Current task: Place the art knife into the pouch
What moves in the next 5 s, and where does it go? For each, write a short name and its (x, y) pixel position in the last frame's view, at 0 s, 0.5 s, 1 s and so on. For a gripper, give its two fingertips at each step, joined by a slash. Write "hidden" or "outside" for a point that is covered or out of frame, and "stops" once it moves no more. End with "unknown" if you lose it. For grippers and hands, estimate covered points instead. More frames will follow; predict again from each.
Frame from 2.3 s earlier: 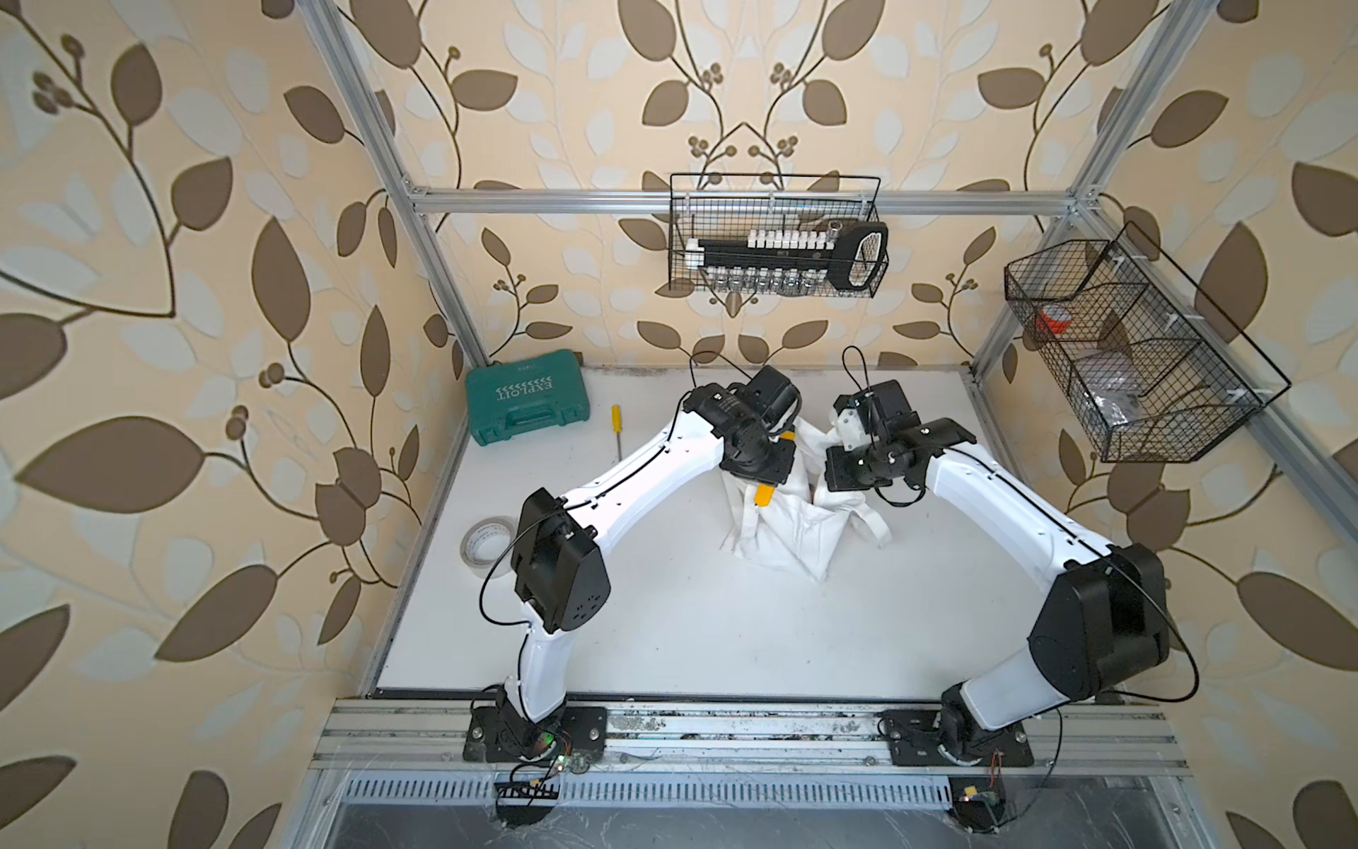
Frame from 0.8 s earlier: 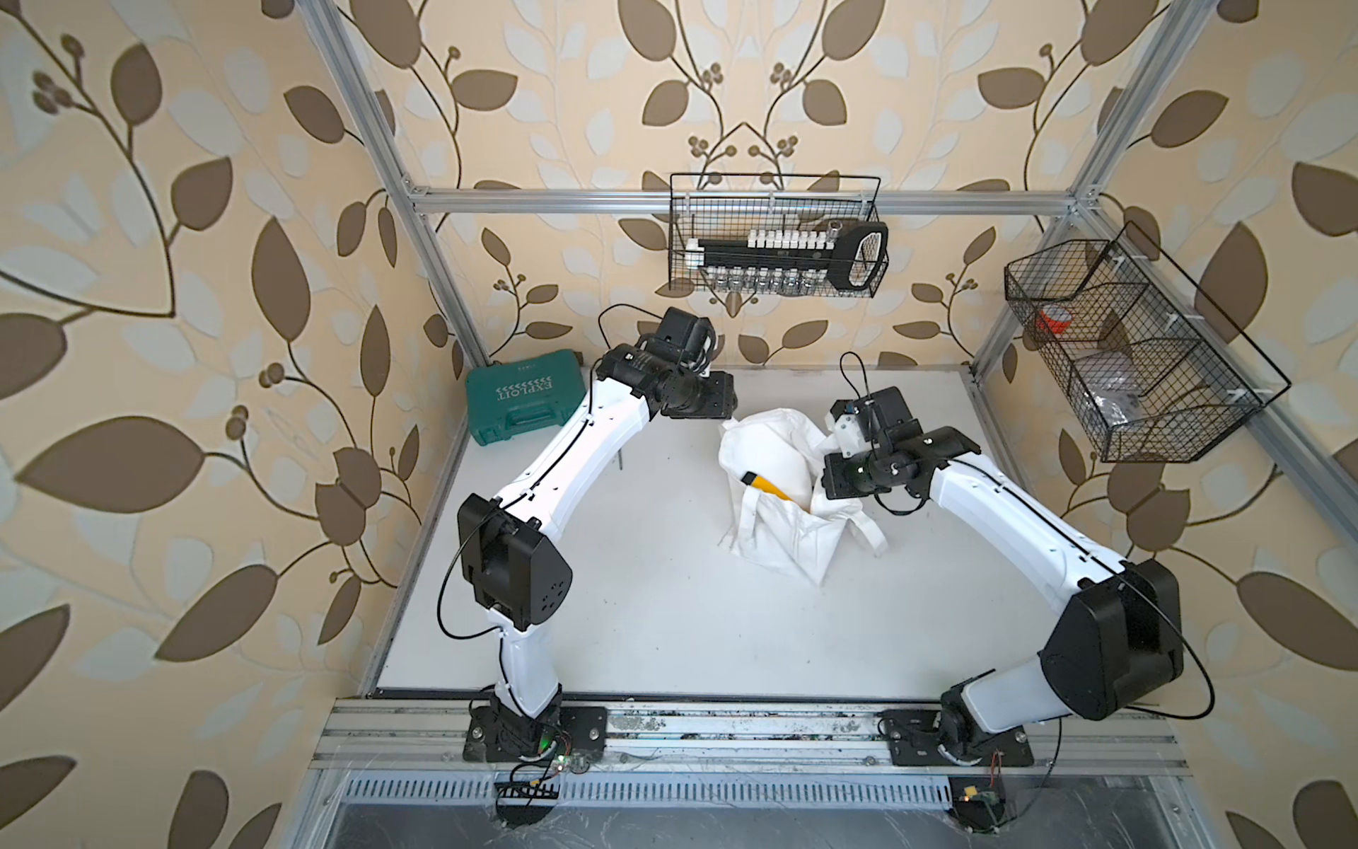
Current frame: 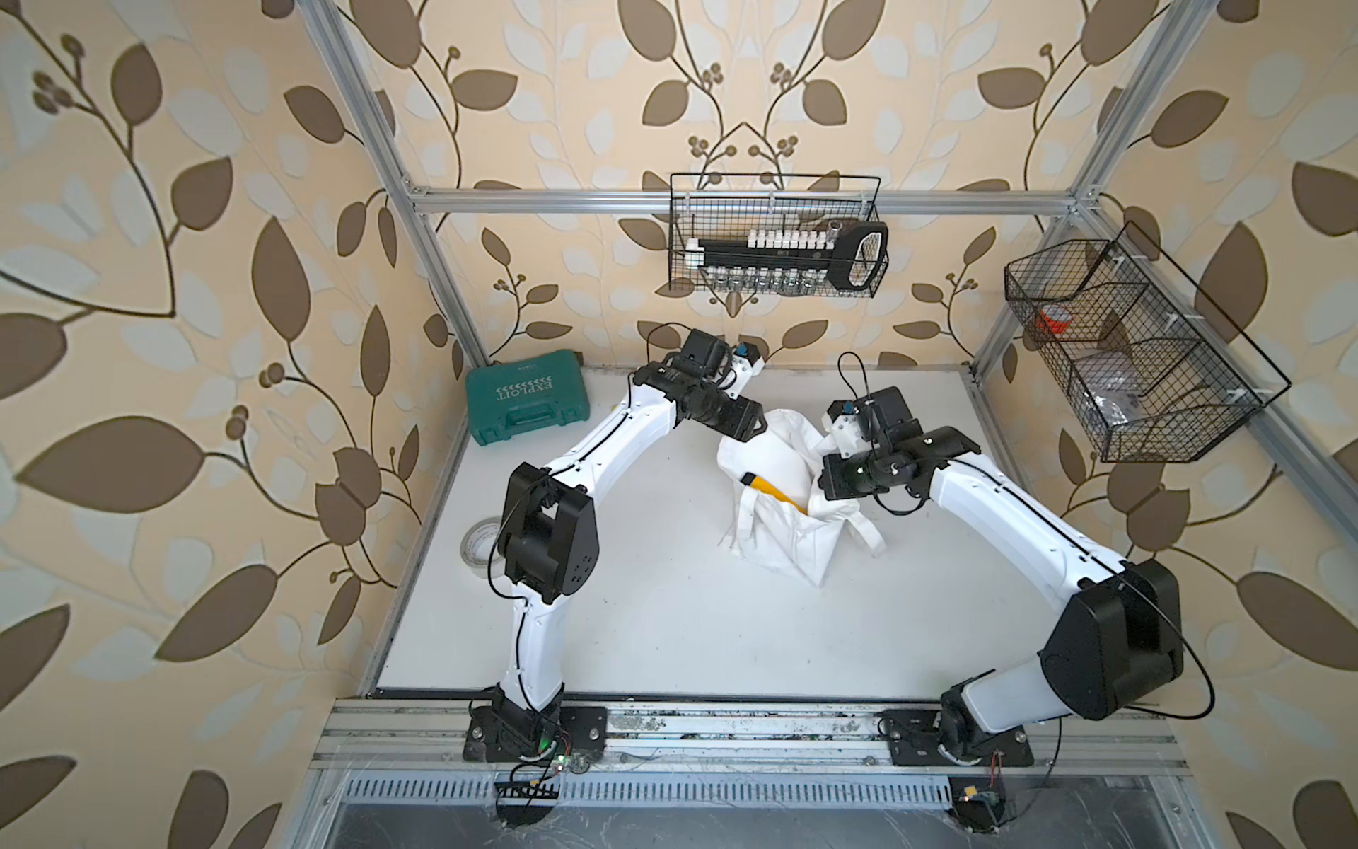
orange art knife: (774, 492) (774, 492) (769, 488) (741, 467) (760, 478) hidden hidden hidden hidden hidden hidden
white cloth pouch: (791, 492) (791, 492) (789, 486) (774, 456) (772, 454) (743, 456) (740, 462) (738, 465) (738, 465) (734, 458) (751, 456)
robot's left gripper: (741, 418)/(767, 429) (764, 405)/(788, 421) (788, 414)/(789, 415) (750, 379)/(752, 380) (734, 386)/(735, 387) (702, 384)/(703, 383) (701, 388)/(702, 387) (698, 395)/(699, 394) (697, 395)/(699, 394) (674, 395)/(675, 395) (654, 407)/(656, 406)
robot's right gripper: (819, 484)/(820, 484) (818, 485)/(819, 485) (820, 485)/(821, 485) (827, 416)/(828, 416) (802, 384)/(803, 384) (799, 397)/(835, 396) (747, 480)/(782, 465) (729, 483)/(762, 463) (733, 463)/(734, 463) (764, 444)/(765, 444) (836, 428)/(837, 428)

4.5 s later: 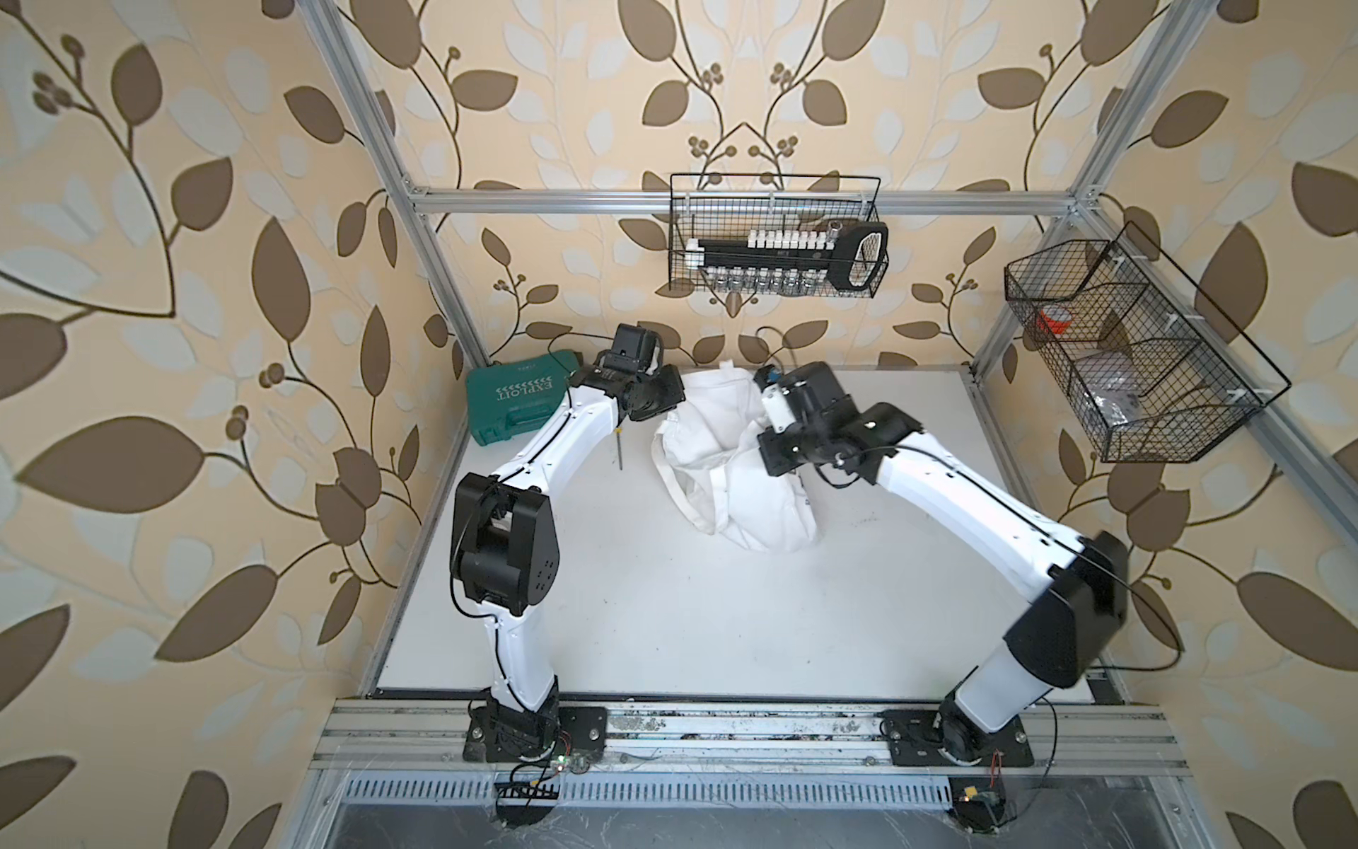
white cloth pouch: (734, 458) (751, 456) (762, 458) (760, 470) (754, 482) (751, 487) (751, 484) (755, 478) (766, 486) (771, 501) (763, 492)
robot's left gripper: (674, 395)/(675, 395) (654, 407)/(656, 406) (628, 447)/(655, 435) (655, 439)/(681, 435) (655, 426)/(677, 419) (670, 419)/(691, 410) (704, 419)/(705, 418) (658, 382)/(659, 382) (669, 479)/(671, 478) (668, 471)/(688, 470) (604, 427)/(640, 425)
robot's right gripper: (764, 444)/(765, 444) (836, 428)/(837, 428) (836, 415)/(837, 415) (816, 432)/(816, 432) (797, 472)/(797, 472) (797, 478)/(798, 477) (800, 477)/(800, 477) (838, 421)/(839, 421) (825, 421)/(826, 421) stops

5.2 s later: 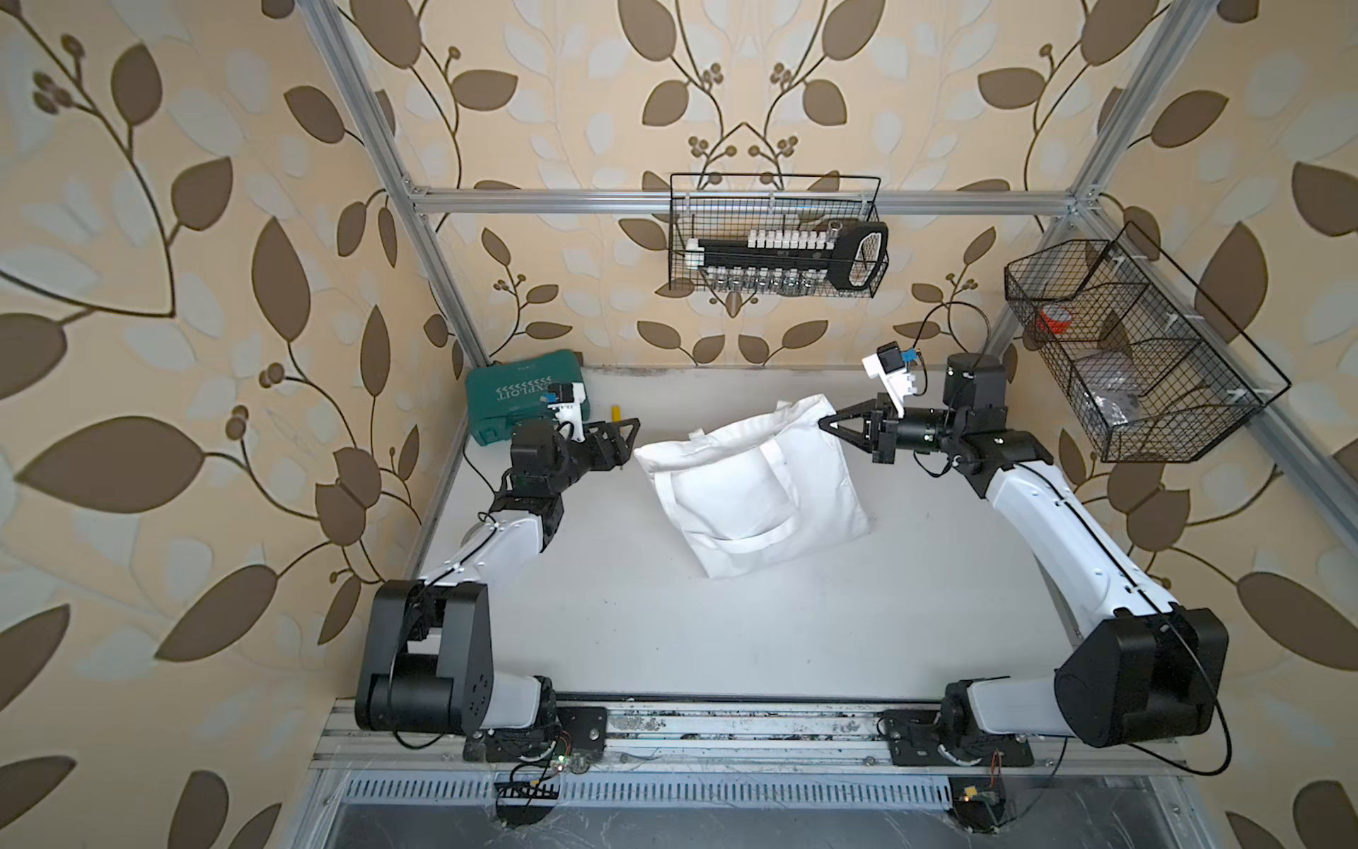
white cloth pouch: (760, 488) (762, 486) (768, 480) (771, 477) (772, 476) (776, 477) (783, 480) (779, 470) (775, 460) (762, 464) (746, 481)
robot's left gripper: (606, 425)/(637, 422) (621, 432)/(646, 437) (625, 422)/(643, 430) (657, 434)/(670, 447) (637, 422)/(652, 433) (647, 427)/(659, 440) (681, 441)/(690, 456) (686, 444)/(687, 445) (666, 381)/(667, 381) (680, 380)/(682, 380) (621, 383)/(647, 380)
robot's right gripper: (821, 422)/(821, 422) (823, 422)/(823, 421) (840, 408)/(840, 408) (839, 409)/(840, 408) (838, 407)/(838, 407) (842, 402)/(842, 402) (842, 402)/(842, 401) (842, 399)/(843, 399) (860, 389)/(861, 389) (847, 391)/(848, 391) (857, 388)/(906, 382)

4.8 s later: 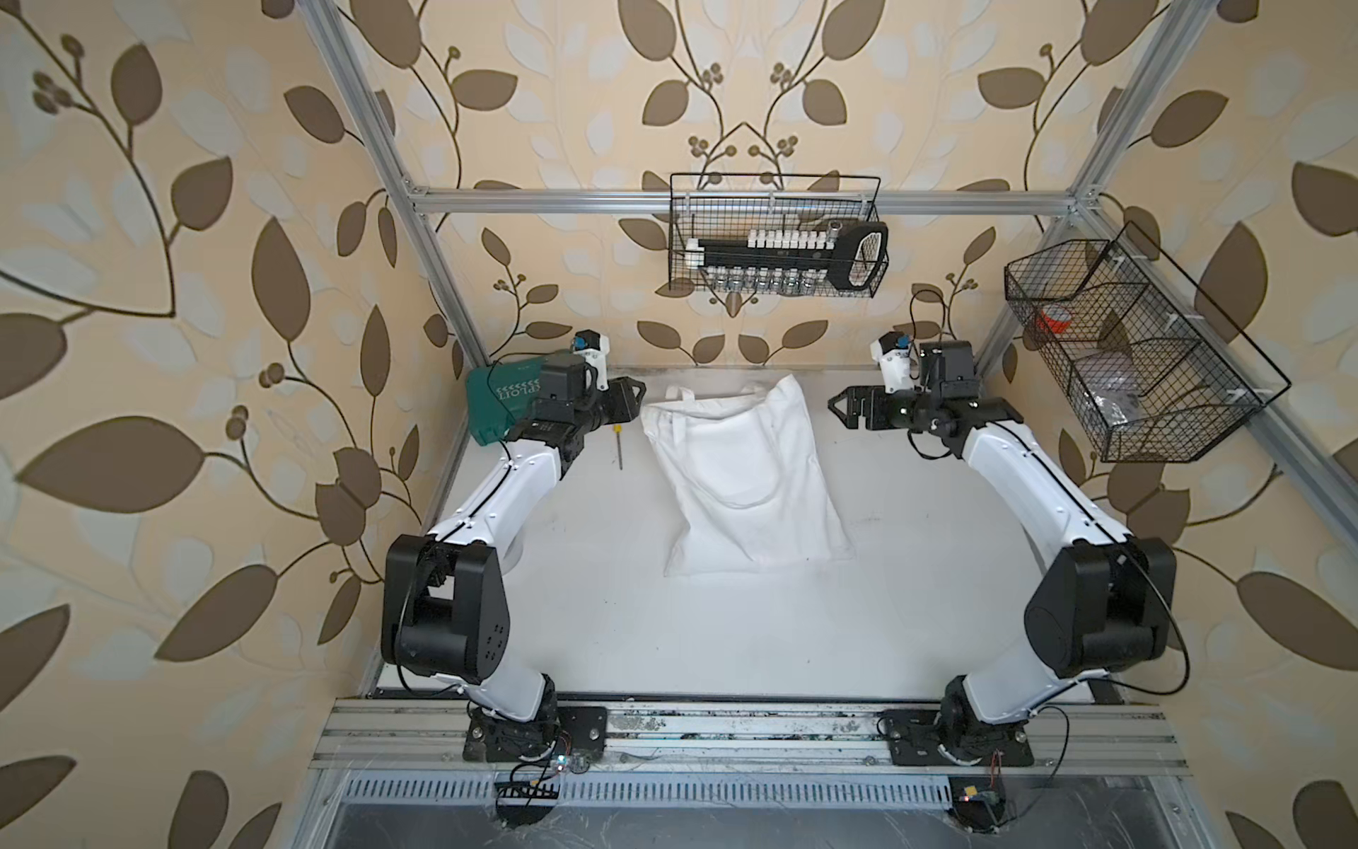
robot's left gripper: (626, 390)/(645, 387) (595, 409)/(627, 406) (565, 483)/(603, 483) (551, 495)/(601, 493) stops
robot's right gripper: (830, 403)/(871, 402) (867, 417)/(919, 414) (881, 466)/(936, 467) (894, 484)/(946, 490) (877, 485)/(928, 487) stops

